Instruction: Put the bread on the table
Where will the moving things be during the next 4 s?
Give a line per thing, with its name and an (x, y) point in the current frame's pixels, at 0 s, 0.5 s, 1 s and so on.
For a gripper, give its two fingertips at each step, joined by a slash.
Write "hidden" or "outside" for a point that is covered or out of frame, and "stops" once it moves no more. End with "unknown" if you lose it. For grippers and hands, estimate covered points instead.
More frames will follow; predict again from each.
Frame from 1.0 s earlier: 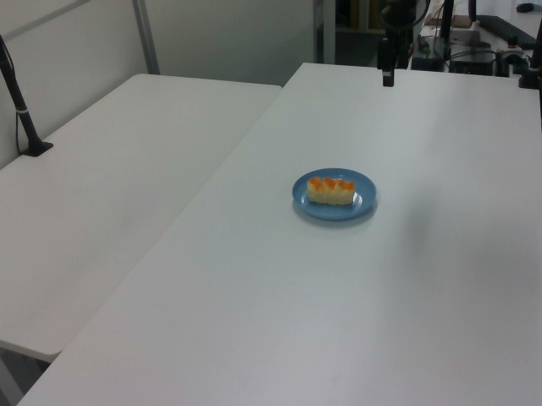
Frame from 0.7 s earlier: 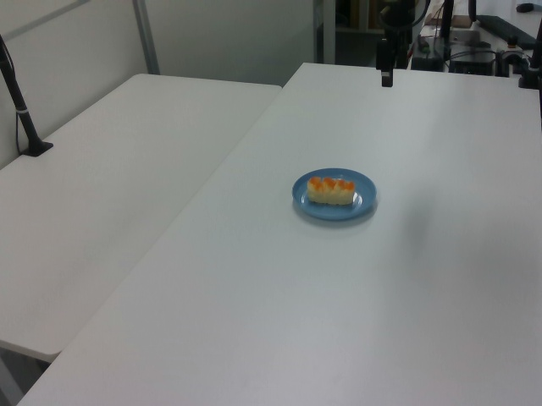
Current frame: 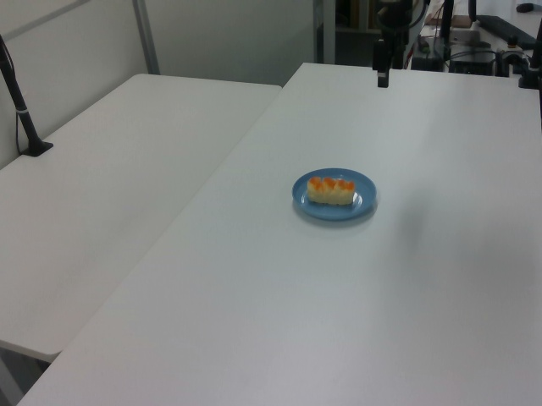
yellow-orange bread: (331, 191) (331, 191) (331, 191) (331, 190) (328, 186) (332, 166) (353, 145) (364, 139) (365, 144)
gripper: (399, 70)/(385, 87) (369, 107)/(356, 125) (346, 169)/(336, 189) (343, 177)/(333, 197) (336, 188)/(332, 196) (335, 163)/(331, 170) (367, 129)/(365, 137) (366, 121)/(361, 139) (365, 96)/(354, 115)

